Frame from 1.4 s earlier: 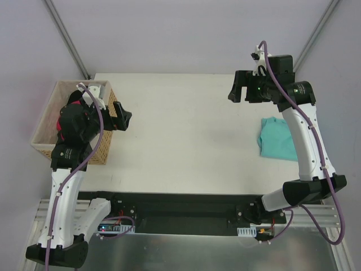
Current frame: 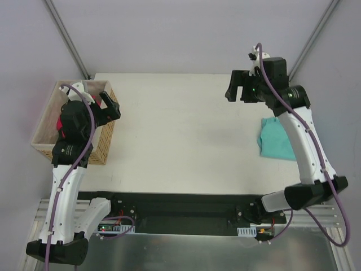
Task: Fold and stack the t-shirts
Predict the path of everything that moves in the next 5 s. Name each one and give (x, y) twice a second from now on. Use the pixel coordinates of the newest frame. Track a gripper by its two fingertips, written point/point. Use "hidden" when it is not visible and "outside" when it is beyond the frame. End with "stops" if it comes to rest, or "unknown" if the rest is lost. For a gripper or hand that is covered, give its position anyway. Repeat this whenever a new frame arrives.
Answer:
robot's left gripper: (95, 109)/(117, 103) (92, 107)/(115, 101) (85, 116)/(109, 110) (81, 117)/(104, 109) (74, 112)/(98, 102) (70, 112)/(94, 104) (63, 118)/(85, 109) (70, 123)/(91, 113) (78, 125)/(97, 114) (86, 121)/(96, 115) (93, 121)/(94, 120)
robot's right gripper: (226, 95)/(247, 95) (225, 97)/(246, 95) (225, 98)/(245, 94) (228, 97)/(248, 92) (227, 96)/(248, 91) (227, 97)/(247, 90) (226, 96)/(246, 90) (226, 96)/(246, 89) (226, 89)/(246, 83) (225, 89)/(246, 82) (224, 88)/(244, 80)

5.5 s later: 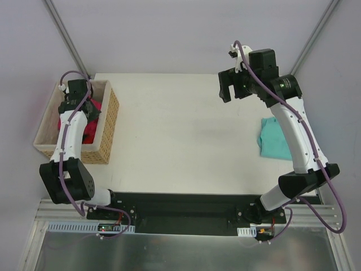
pink t-shirt: (80, 117) (83, 117) (92, 115) (102, 114) (113, 111) (128, 113) (144, 120) (160, 127) (176, 134) (183, 137) (183, 137)
robot's left gripper: (93, 118)/(94, 117) (90, 112)/(91, 111) (99, 99)/(100, 99) (133, 97)/(134, 97) (158, 100)/(159, 100) (177, 104)/(177, 105) (198, 109)/(198, 109) (198, 109)/(198, 109) (192, 105)/(203, 111) (177, 114)/(190, 119) (161, 110)/(179, 114)
robot's right gripper: (220, 95)/(240, 87) (215, 95)/(234, 88) (213, 98)/(232, 90) (211, 99)/(229, 91) (211, 102)/(230, 94) (216, 102)/(235, 93) (221, 101)/(241, 93) (221, 101)/(241, 93) (221, 101)/(241, 93) (218, 113)/(237, 106) (213, 115)/(232, 112)

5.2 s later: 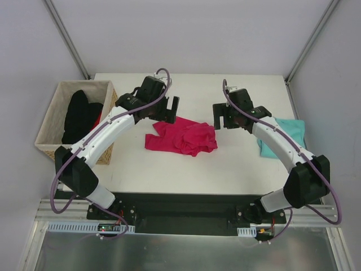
pink t-shirt: (183, 137) (183, 137) (183, 137) (183, 137) (183, 137) (183, 137) (185, 135) (189, 133) (192, 132) (193, 133) (195, 134)
robot's left gripper: (155, 114)/(175, 119) (145, 115)/(166, 118) (143, 118)/(163, 121) (142, 119)/(162, 122) (141, 117)/(161, 120) (139, 114)/(160, 117) (137, 112)/(159, 114) stops
robot's right gripper: (215, 125)/(234, 123) (213, 128)/(232, 128) (197, 144)/(210, 141) (193, 143)/(206, 140) (195, 145)/(207, 143) (200, 143)/(203, 143) (205, 140)/(205, 140) (216, 119)/(216, 119) (236, 110)/(237, 110) (222, 114)/(236, 114) (200, 135)/(212, 133)

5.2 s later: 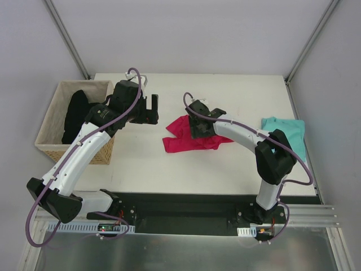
pink t-shirt: (195, 135) (195, 135) (195, 135) (198, 134) (202, 131) (206, 125) (207, 120) (207, 118) stops
robot's left gripper: (136, 114)/(157, 116) (135, 114)/(157, 117) (134, 117)/(156, 119) (134, 117)/(155, 119) (133, 116)/(154, 118) (132, 116)/(153, 118) (134, 118)/(155, 120) (141, 123)/(161, 125) (150, 128)/(167, 129) (156, 132)/(171, 133) (162, 140)/(174, 141)
robot's right gripper: (196, 136)/(208, 134) (195, 135)/(205, 133) (198, 137)/(200, 137) (199, 131)/(199, 131) (205, 100)/(205, 100) (223, 80)/(223, 80) (223, 74)/(223, 74) (227, 69)/(227, 69) stops

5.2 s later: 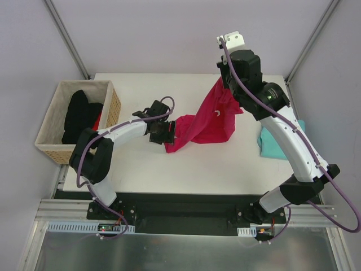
pink t-shirt: (208, 117) (208, 117) (208, 117) (206, 115) (201, 114) (194, 112) (183, 109) (179, 107) (178, 105) (177, 99) (176, 91)
robot's left gripper: (163, 143)/(174, 144) (170, 147)/(175, 148) (172, 146)/(172, 146) (168, 127)/(169, 127) (151, 108)/(152, 108) (140, 94)/(141, 94) (128, 79)/(128, 79) (124, 76)/(125, 76) (117, 73)/(118, 72) (113, 67)/(114, 67) (106, 58)/(107, 58)
robot's right gripper: (229, 70)/(229, 70) (229, 70)/(229, 70) (229, 70)/(229, 70) (228, 73)/(228, 73) (232, 72)/(232, 72) (235, 70)/(235, 70) (236, 69)/(236, 69) (241, 69)/(241, 69) (240, 74)/(240, 74) (250, 56)/(250, 56) (256, 49)/(256, 49)

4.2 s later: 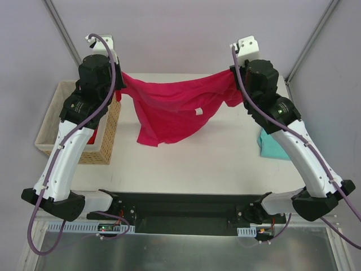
pink t-shirt: (177, 104) (176, 96) (175, 89) (175, 89) (173, 90) (172, 88) (168, 93) (169, 97) (170, 101) (170, 104) (166, 107)
robot's left gripper: (116, 71)/(117, 71) (110, 62)/(111, 62) (102, 55)/(103, 55) (99, 53)/(100, 53) (96, 52)/(98, 52) (92, 51)/(93, 51) (84, 59)/(85, 59) (86, 67)/(87, 67) (88, 75)/(89, 75) (88, 76)/(89, 76) (82, 79)/(83, 79)
robot's right gripper: (244, 67)/(244, 67) (253, 52)/(253, 52) (258, 47)/(258, 47) (259, 48)/(259, 48) (260, 49)/(260, 49) (261, 44)/(261, 44) (264, 51)/(264, 51) (262, 59)/(262, 59) (260, 61)/(260, 61) (261, 59)/(261, 59) (256, 64)/(256, 64)

